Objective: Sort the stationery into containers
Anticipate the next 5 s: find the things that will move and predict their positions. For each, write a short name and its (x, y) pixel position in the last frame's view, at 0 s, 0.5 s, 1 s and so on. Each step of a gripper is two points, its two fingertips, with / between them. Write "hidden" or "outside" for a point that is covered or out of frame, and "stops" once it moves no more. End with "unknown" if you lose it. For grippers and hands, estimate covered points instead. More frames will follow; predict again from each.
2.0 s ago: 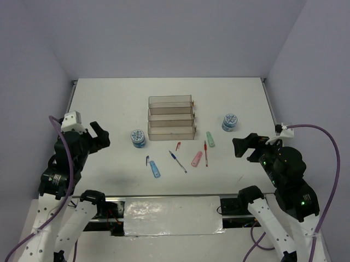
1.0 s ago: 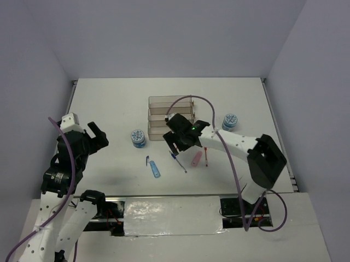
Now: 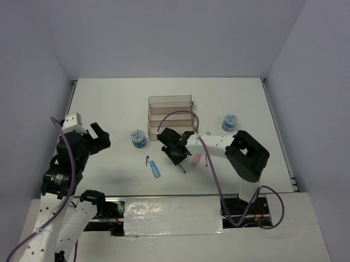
blue pen: (177, 162) (177, 164) (187, 155) (194, 159) (195, 163) (194, 164) (194, 164) (194, 165) (192, 166) (184, 167) (165, 175)
blue pen cap: (147, 160) (147, 160) (147, 160) (147, 160) (147, 160) (147, 160) (147, 160) hidden hidden hidden (153, 145)
robot's left gripper: (88, 140)/(107, 133) (89, 139)/(108, 133) (124, 147)/(142, 143) (135, 152)/(150, 150) (140, 154)/(151, 152) (141, 157)/(149, 156) (140, 159)/(148, 157) (145, 159)/(148, 159) (147, 159)/(147, 159) (146, 153)/(146, 153) (152, 141)/(152, 141)
robot's right gripper: (175, 163)/(177, 161) (175, 167)/(175, 167) (183, 151)/(183, 151) (195, 160)/(195, 160) (195, 162)/(195, 162) (194, 164)/(194, 164) (194, 164)/(194, 164) (194, 164)/(194, 164) (192, 166)/(192, 166) (184, 166)/(184, 166) (163, 176)/(163, 176)

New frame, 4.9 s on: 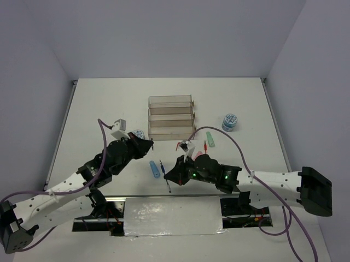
blue pen: (165, 176) (160, 171) (158, 168) (159, 166) (161, 161) (158, 165) (156, 164) (156, 163) (156, 161) (156, 158) (157, 155)
robot's right gripper: (165, 176)/(165, 176) (157, 171)/(157, 171) (158, 167)/(158, 167) (159, 165)/(159, 165) (160, 160)/(160, 160) (158, 165)/(158, 165) (156, 164)/(156, 164) (155, 162)/(155, 162) (156, 161)/(156, 161) (156, 157)/(156, 157) (158, 153)/(158, 153)

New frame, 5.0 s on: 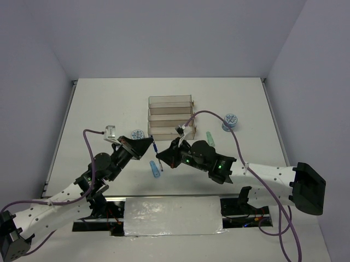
blue pen: (157, 154) (159, 141) (162, 132) (160, 151) (163, 149) (163, 148) (162, 148) (163, 148) (165, 145) (164, 145) (160, 145)
blue pen cap: (153, 141) (155, 127) (160, 119) (155, 139) (159, 137) (159, 136) (158, 135) (160, 136) (161, 133) (159, 134) (153, 134)
robot's left gripper: (152, 139)/(152, 139) (156, 144)/(156, 144) (150, 145)/(151, 145) (139, 126)/(154, 127) (148, 129)/(161, 129) (153, 130)/(162, 130) (157, 130)/(158, 130) (159, 131)/(160, 131) (160, 130)/(161, 130) (158, 128)/(159, 128) (141, 120)/(158, 117)
robot's right gripper: (157, 154)/(157, 154) (159, 143)/(159, 143) (162, 132)/(162, 132) (161, 151)/(161, 151) (163, 148)/(163, 148) (162, 147)/(162, 147) (161, 148)/(161, 148) (163, 148)/(163, 148) (164, 145)/(164, 145) (163, 145)/(163, 145) (158, 146)/(158, 146)

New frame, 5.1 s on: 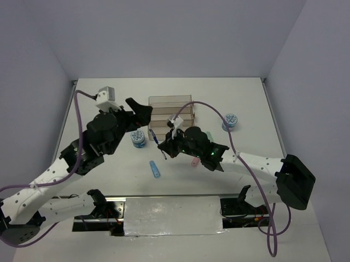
blue pen: (159, 145) hidden hidden (169, 130) (169, 130) (169, 130) (169, 130) (169, 130) (169, 130) (169, 130) hidden
blue pen cap: (152, 134) hidden hidden (159, 130) stops
red pen: hidden (206, 153) (206, 153) (206, 153) (206, 153) (206, 153) (206, 154) (207, 156) (213, 149) (221, 148) (225, 148)
robot's left gripper: (132, 112)/(150, 106) (104, 133)/(125, 132) (110, 142)/(131, 144) (109, 141)/(129, 144) (104, 141)/(125, 141) (109, 141)/(130, 143) (111, 142)/(131, 144) (112, 142)/(132, 144) (154, 150)/(172, 154) (174, 147)/(188, 151) (172, 142)/(184, 146)
robot's right gripper: (159, 145)/(159, 145) (168, 122)/(168, 122) (171, 124)/(171, 123) (170, 125)/(171, 117) (193, 121)/(207, 118) (202, 152)/(213, 151) (203, 155)/(210, 154) (206, 154)/(206, 154) (219, 138)/(219, 138) (226, 147)/(226, 147) (224, 147)/(224, 147)

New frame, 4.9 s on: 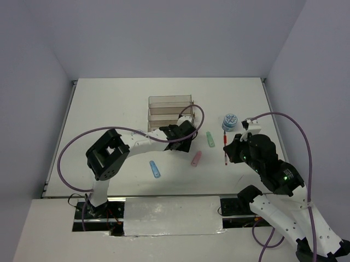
red pen: (225, 148) (223, 147) (222, 147) (201, 155) (177, 160) (166, 155) (164, 152) stops
red pen cap: hidden hidden hidden (173, 141) (166, 133) (161, 129) (160, 129) (160, 130) (161, 130) (160, 130) (158, 129)
robot's left gripper: (172, 143)/(185, 147) (174, 144)/(184, 147) (178, 146)/(178, 146) (174, 136)/(174, 136) (165, 130)/(165, 130) (158, 126)/(158, 126) stops
robot's right gripper: (225, 147)/(225, 147) (223, 148)/(223, 148) (221, 147)/(221, 147) (200, 156)/(200, 156) (171, 162)/(171, 162) (166, 154)/(166, 154) (163, 152)/(163, 152) stops

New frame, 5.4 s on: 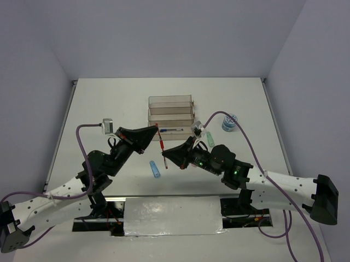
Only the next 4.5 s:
red pen: (163, 152) (162, 150) (163, 147) (165, 141) (166, 134) (166, 133) (166, 136) (166, 137) (166, 138) (169, 138)
red pen cap: (157, 129) (158, 130) (159, 131) (161, 128) (163, 122) (163, 121) (162, 123) (163, 124) (163, 125) (166, 124)
robot's left gripper: (156, 127)/(156, 127) (156, 127)/(156, 127) (157, 129)/(157, 129) (157, 129)/(157, 129) (161, 136)/(161, 136) (147, 119)/(159, 124) (162, 117)/(176, 122) (163, 118)/(172, 121) (166, 119)/(168, 119) (169, 119)/(171, 120)
robot's right gripper: (163, 152)/(163, 152) (162, 150)/(162, 150) (163, 147)/(163, 147) (163, 144)/(163, 144) (165, 133)/(165, 133) (165, 135)/(165, 135) (165, 137)/(165, 137) (165, 138)/(165, 138) (166, 139)/(166, 139) (169, 139)/(169, 139)

